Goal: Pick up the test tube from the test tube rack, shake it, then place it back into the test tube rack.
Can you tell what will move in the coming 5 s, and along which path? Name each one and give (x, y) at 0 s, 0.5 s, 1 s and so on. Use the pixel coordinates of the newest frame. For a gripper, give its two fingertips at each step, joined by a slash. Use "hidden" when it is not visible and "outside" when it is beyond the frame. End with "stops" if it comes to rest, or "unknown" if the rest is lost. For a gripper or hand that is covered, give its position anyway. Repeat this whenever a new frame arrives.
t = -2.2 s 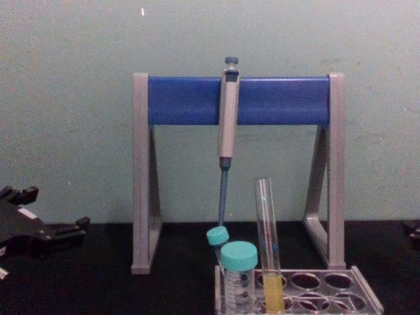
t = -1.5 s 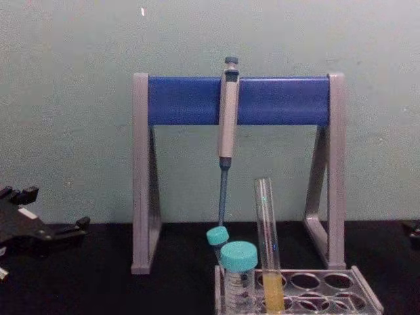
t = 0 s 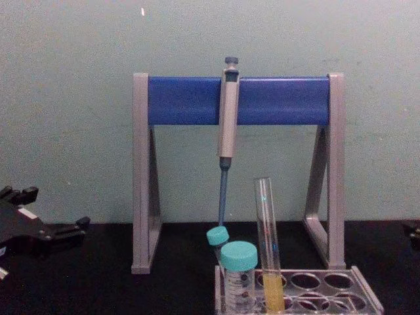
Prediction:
robot's right gripper: (408, 225)/outside (408, 225)/outside (409, 222)/outside (386, 204)/outside (325, 207)/(376, 187) (287, 233)/(337, 216) (260, 227)/(308, 210) (245, 227)/(292, 209) (237, 230)/(284, 211) (238, 230)/(282, 212) (249, 225)/(273, 215)

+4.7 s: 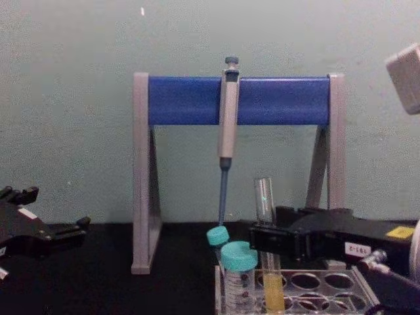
glass test tube with yellow liquid: (270, 253) (272, 253) (272, 252) (275, 239) (278, 239) (290, 196) (303, 154) (308, 137) (305, 139) (299, 142) (292, 146)
robot's right gripper: (242, 228)/(279, 213) (255, 223)/(269, 217) (257, 222)/(268, 218) (259, 202)/(271, 198) (264, 204)/(276, 200) (271, 183)/(283, 178) (291, 110)/(303, 107) (302, 91)/(314, 89) (316, 96)/(328, 93) (320, 113)/(332, 110) (278, 106)/(289, 104)

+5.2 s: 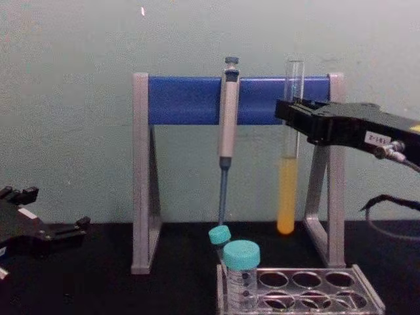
glass test tube with yellow liquid: (290, 148) (283, 151) (276, 154) (273, 157) (274, 158) (276, 160) (273, 144) (293, 142) (301, 139) (303, 151) (293, 182)
robot's right gripper: (282, 106)/(294, 104) (311, 111)/(323, 108) (270, 125)/(282, 122) (273, 108)/(285, 106) (297, 107)/(309, 104) (284, 122)/(296, 119) (264, 103)/(276, 100) (284, 102)/(296, 99) (292, 98)/(304, 95) (295, 103)/(306, 100) (284, 133)/(294, 129)

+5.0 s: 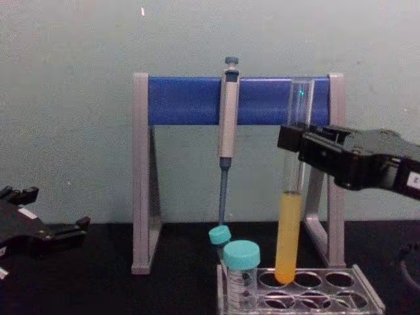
glass test tube with yellow liquid: (293, 182) (289, 195) (285, 210) (281, 226) (277, 242) (274, 250) (273, 253) (270, 253) stops
robot's right gripper: (284, 133)/(294, 129) (280, 150)/(290, 145) (272, 160)/(282, 155) (270, 182)/(280, 177) (264, 204)/(275, 198) (261, 220)/(272, 214) (261, 226)/(272, 220) (261, 226)/(272, 220) (249, 231)/(279, 214) (243, 236)/(287, 211) (264, 129)/(312, 110)

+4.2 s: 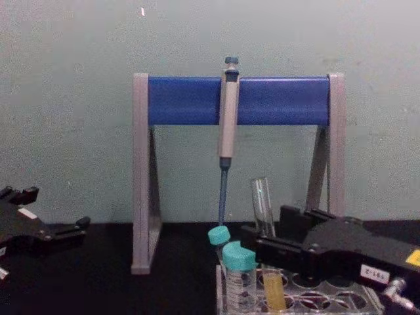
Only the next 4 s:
robot's right gripper: (245, 234)/(283, 213) (243, 221)/(287, 196) (309, 90)/(363, 75) (371, 185)/outside (373, 263)/outside (376, 265)/outside stops

